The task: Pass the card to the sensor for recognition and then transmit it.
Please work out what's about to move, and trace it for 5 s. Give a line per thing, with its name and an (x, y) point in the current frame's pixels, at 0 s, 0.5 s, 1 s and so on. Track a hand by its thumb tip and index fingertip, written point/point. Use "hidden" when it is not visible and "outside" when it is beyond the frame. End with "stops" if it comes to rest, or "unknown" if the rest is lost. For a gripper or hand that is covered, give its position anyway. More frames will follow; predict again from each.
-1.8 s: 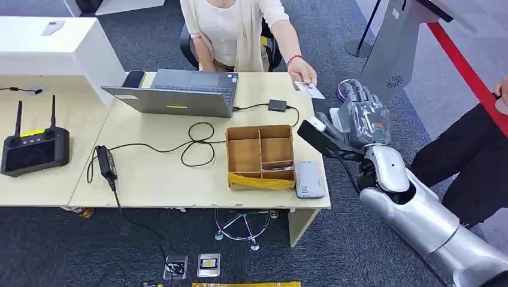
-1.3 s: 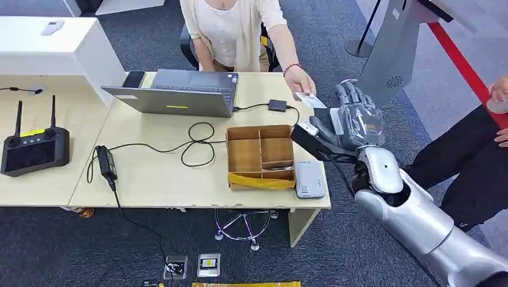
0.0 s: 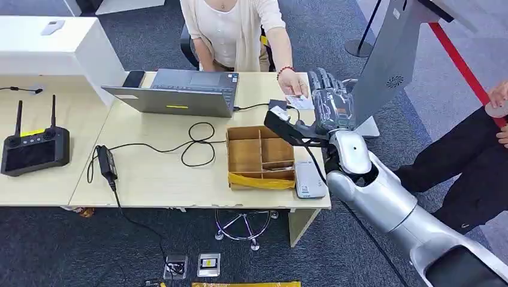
white ID card: (300, 101) (303, 104) (310, 102) (310, 101) (322, 117) (327, 131) (323, 141) (316, 152) (310, 166) (307, 171) (308, 171)
five-fingered robot hand: (298, 122)/(310, 72) (303, 113)/(314, 75) (309, 102)/(306, 92) (310, 102)/(306, 95) (323, 116)/(321, 107) (329, 131)/(326, 122) (324, 144)/(319, 137) (319, 153)/(314, 147) (315, 163)/(311, 156) (317, 170)/(313, 164) (318, 173)/(314, 167)
seated person's right hand: (299, 95)/(306, 97) (302, 97)/(309, 99) (303, 101)/(305, 107) (297, 87)/(304, 94) (265, 78)/(265, 84) (246, 72)/(242, 78) stops
seated person's left hand: (214, 72)/(212, 79) (214, 72)/(212, 79) (214, 72)/(212, 79) (214, 72)/(212, 79) (217, 72)/(216, 79) (219, 72)/(219, 79) (220, 71)/(220, 78) (222, 70)/(223, 78) (224, 69)/(225, 77) (222, 70)/(223, 77) (219, 71)/(220, 78)

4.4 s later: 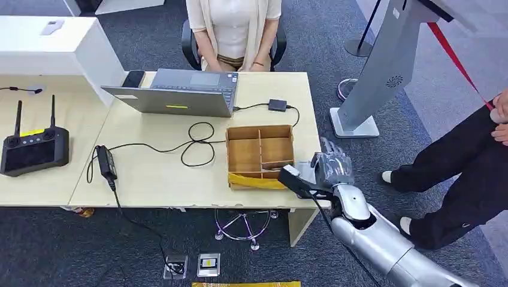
white ID card: (307, 170) (308, 171) (307, 171) (307, 170) (311, 171) (317, 172) (323, 154) (331, 125) (343, 101) (336, 98) (324, 105)
five-fingered robot hand: (317, 170)/(313, 163) (318, 173)/(314, 166) (317, 173)/(313, 167) (317, 173)/(312, 167) (320, 173)/(316, 168) (326, 175)/(321, 170) (330, 158)/(327, 152) (337, 129)/(335, 120) (350, 105)/(346, 96) (340, 103)/(333, 94) (327, 109)/(325, 101)
seated person's right hand: (251, 70)/(246, 77) (248, 71)/(244, 77) (248, 71)/(243, 77) (247, 71)/(243, 78) (247, 71)/(242, 78) (247, 71)/(242, 78) (247, 71)/(242, 78) (247, 71)/(242, 78) (250, 64)/(245, 72) (271, 48)/(267, 61) (312, 98)/(320, 106)

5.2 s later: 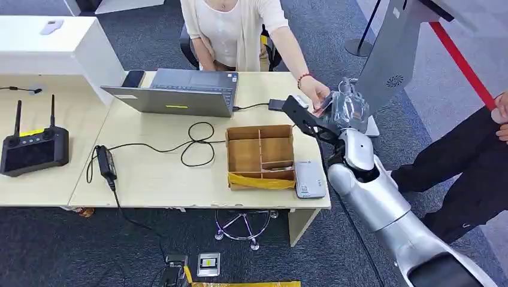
white ID card: (324, 107) (325, 107) (273, 81) (276, 84) stops
five-fingered robot hand: (328, 110)/(325, 101) (325, 117)/(336, 94) (324, 119)/(341, 86) (333, 120)/(355, 89) (338, 121)/(364, 90) (326, 127)/(345, 87) (301, 152)/(314, 100) (285, 156)/(294, 106) (268, 161)/(275, 112) (260, 164)/(263, 117) (262, 166)/(265, 121)
seated person's right hand: (317, 107)/(325, 105) (321, 106)/(329, 104) (278, 75)/(282, 79) (259, 71)/(258, 77) (244, 69)/(240, 76) stops

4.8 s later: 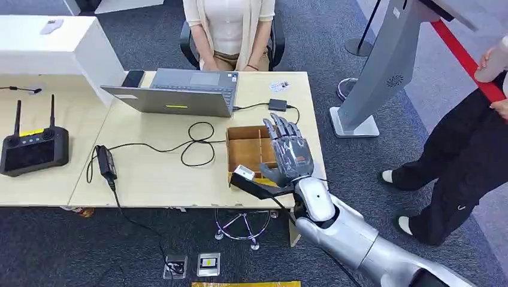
five-fingered robot hand: (261, 165)/(264, 119) (263, 169)/(267, 124) (264, 171)/(268, 128) (266, 173)/(269, 129) (269, 175)/(272, 131) (273, 176)/(276, 132) (277, 177)/(281, 133) (282, 177)/(287, 135) (285, 182)/(290, 140) (280, 182)/(284, 140) (278, 183)/(281, 140)
seated person's right hand: (243, 71)/(238, 77) (241, 68)/(238, 75) (239, 63)/(237, 72) (238, 60)/(237, 69) (238, 58)/(237, 68) (239, 59)/(237, 69) (239, 62)/(237, 70) (241, 64)/(238, 71) (243, 63)/(241, 71) (242, 62)/(239, 71) (234, 65)/(231, 71)
seated person's left hand: (219, 69)/(220, 77) (221, 67)/(221, 75) (227, 62)/(227, 71) (234, 58)/(232, 69) (238, 56)/(236, 67) (238, 56)/(236, 67) (238, 61)/(235, 69) (239, 64)/(236, 70) (243, 63)/(239, 70) (240, 63)/(237, 70) (232, 64)/(228, 70)

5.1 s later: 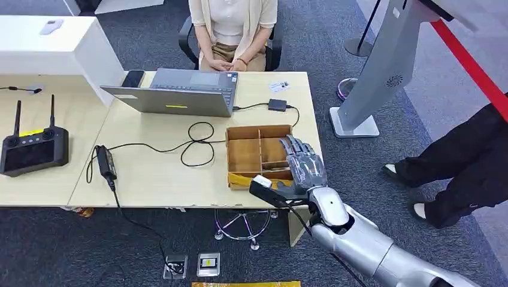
five-fingered robot hand: (278, 183)/(281, 140) (277, 190)/(280, 147) (277, 194)/(279, 151) (280, 193)/(282, 150) (284, 192)/(288, 149) (287, 190)/(290, 147) (288, 189)/(291, 146) (284, 190)/(286, 146) (280, 190)/(282, 146) (281, 188)/(284, 145) (282, 185)/(284, 143)
seated person's right hand: (233, 65)/(229, 71) (230, 65)/(226, 71) (238, 64)/(235, 71) stops
seated person's left hand: (231, 64)/(227, 71) (229, 64)/(225, 71) (237, 64)/(233, 71) (242, 65)/(238, 71) (243, 65)/(239, 71) (241, 65)/(237, 71) stops

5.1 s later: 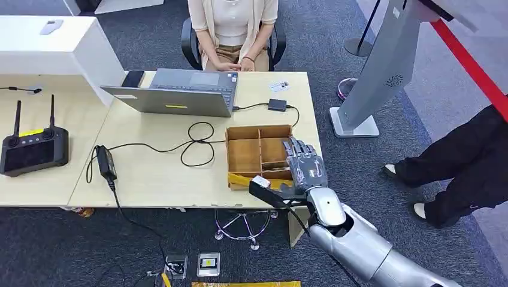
brown glossy card: (279, 168) (279, 168) (280, 170) (281, 171) (282, 169) (287, 155) (299, 124) (308, 103) (301, 90) (307, 91) (314, 93)
five-fingered robot hand: (282, 185)/(284, 142) (282, 186)/(284, 144) (284, 180)/(285, 152) (287, 174)/(286, 160) (288, 170)/(287, 159) (294, 153)/(291, 141) (307, 122)/(306, 110) (316, 103)/(314, 93) (307, 90)/(307, 79) (314, 92)/(314, 80) (321, 94)/(322, 82)
seated person's right hand: (240, 62)/(237, 71) (240, 62)/(237, 71) (245, 62)/(245, 70) (251, 62)/(252, 70) (253, 61)/(254, 69) (242, 63)/(240, 71) (227, 65)/(223, 71) (223, 65)/(218, 71) (268, 57)/(265, 66) (301, 90)/(298, 97) (309, 91)/(306, 99)
seated person's left hand: (239, 65)/(235, 71) (240, 65)/(236, 71) (245, 65)/(241, 70) (251, 64)/(247, 70) (254, 64)/(249, 70) (241, 67)/(236, 71) (225, 67)/(220, 71) (221, 67)/(216, 71) (225, 69)/(219, 74) (212, 72)/(210, 79) (213, 73)/(210, 80)

